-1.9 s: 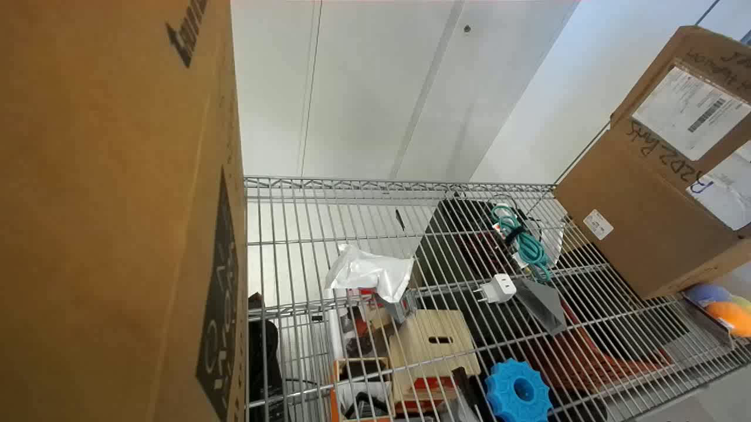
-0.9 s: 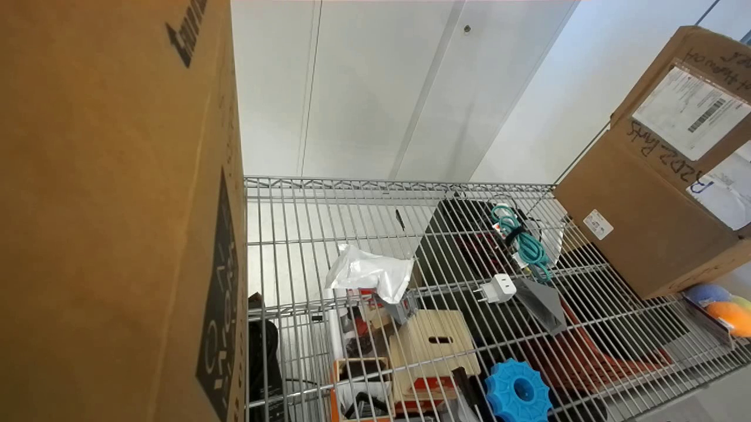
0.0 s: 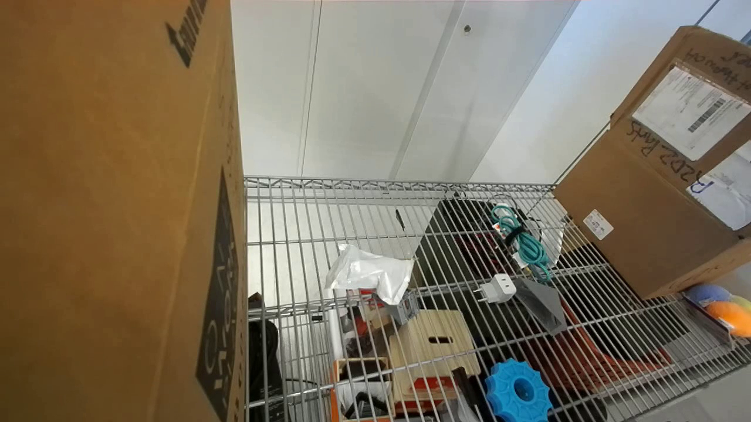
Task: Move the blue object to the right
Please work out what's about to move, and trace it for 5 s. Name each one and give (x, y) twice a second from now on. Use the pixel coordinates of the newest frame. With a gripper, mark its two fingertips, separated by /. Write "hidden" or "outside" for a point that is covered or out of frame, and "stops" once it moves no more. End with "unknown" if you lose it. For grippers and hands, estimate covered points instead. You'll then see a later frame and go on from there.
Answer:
gripper: outside (738, 384)/outside (698, 360)/(676, 411) (698, 360)/(676, 411) (697, 362)/(676, 412) (650, 348)/(631, 392) (581, 344)/(568, 383) (535, 352)/(524, 389) (519, 363)/(508, 397) (512, 369)/(505, 395) (511, 363)/(504, 390)

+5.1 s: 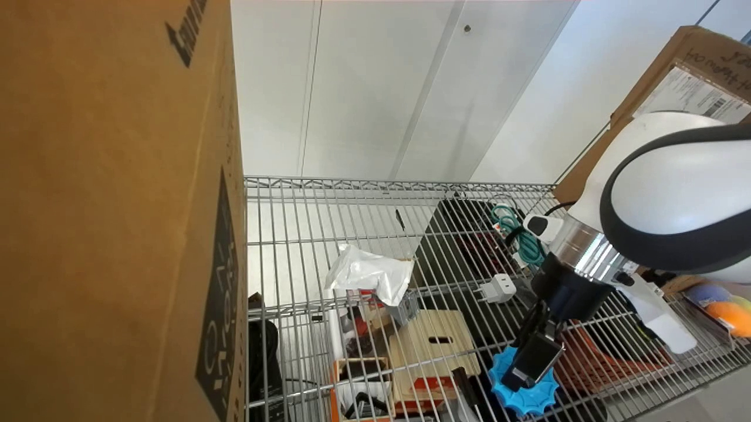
blue gear-shaped toy: (523, 381) (556, 347) (591, 302) (615, 258) (597, 290) (593, 347) (612, 387) (639, 389) (643, 363) (646, 354) (627, 351)
gripper: (514, 358)/(509, 384) (545, 327)/(540, 351) (585, 287)/(574, 304) (616, 245)/(598, 258) (596, 271)/(575, 284) (598, 330)/(573, 346) (616, 371)/(587, 385) (647, 373)/(615, 383) (648, 347)/(616, 355) (656, 340)/(624, 347) (660, 336)/(616, 345)

